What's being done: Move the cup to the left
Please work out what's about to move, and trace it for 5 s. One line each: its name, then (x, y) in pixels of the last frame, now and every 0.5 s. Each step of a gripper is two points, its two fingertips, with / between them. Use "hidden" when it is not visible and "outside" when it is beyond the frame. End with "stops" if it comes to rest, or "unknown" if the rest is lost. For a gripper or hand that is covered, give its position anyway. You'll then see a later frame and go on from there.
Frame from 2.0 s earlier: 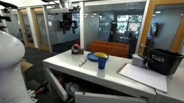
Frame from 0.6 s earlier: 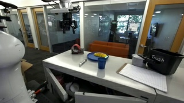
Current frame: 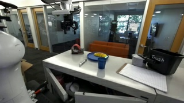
gripper: (75, 34)/(66, 34) (80, 36)/(71, 36) (92, 39)/(84, 39) (97, 45)/(89, 44) (99, 50)/(92, 48) (100, 49)/(92, 48) (101, 53)/(93, 51) (100, 55)/(93, 53) (99, 57)/(92, 55) (102, 58)/(94, 56) (102, 62)/(94, 60)

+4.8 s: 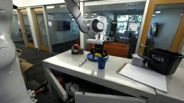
blue plastic cup: (102, 63) (101, 63) (100, 63) (98, 59) (89, 48) (77, 45) (70, 49) (75, 54) (75, 55) (74, 56) (73, 57)
gripper: (102, 61)/(94, 59) (101, 63)/(94, 61) (98, 63)/(95, 62) (96, 60)/(96, 60) (86, 47)/(85, 46) (75, 45)/(74, 45) (67, 49)/(66, 49) (73, 54)/(72, 54) (73, 56)/(72, 56) (71, 57)/(70, 57) (70, 58)/(70, 58)

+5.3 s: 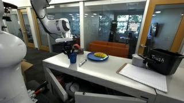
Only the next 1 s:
gripper: (70, 58)/(69, 58) (73, 57)/(67, 58) (75, 51)/(66, 52)

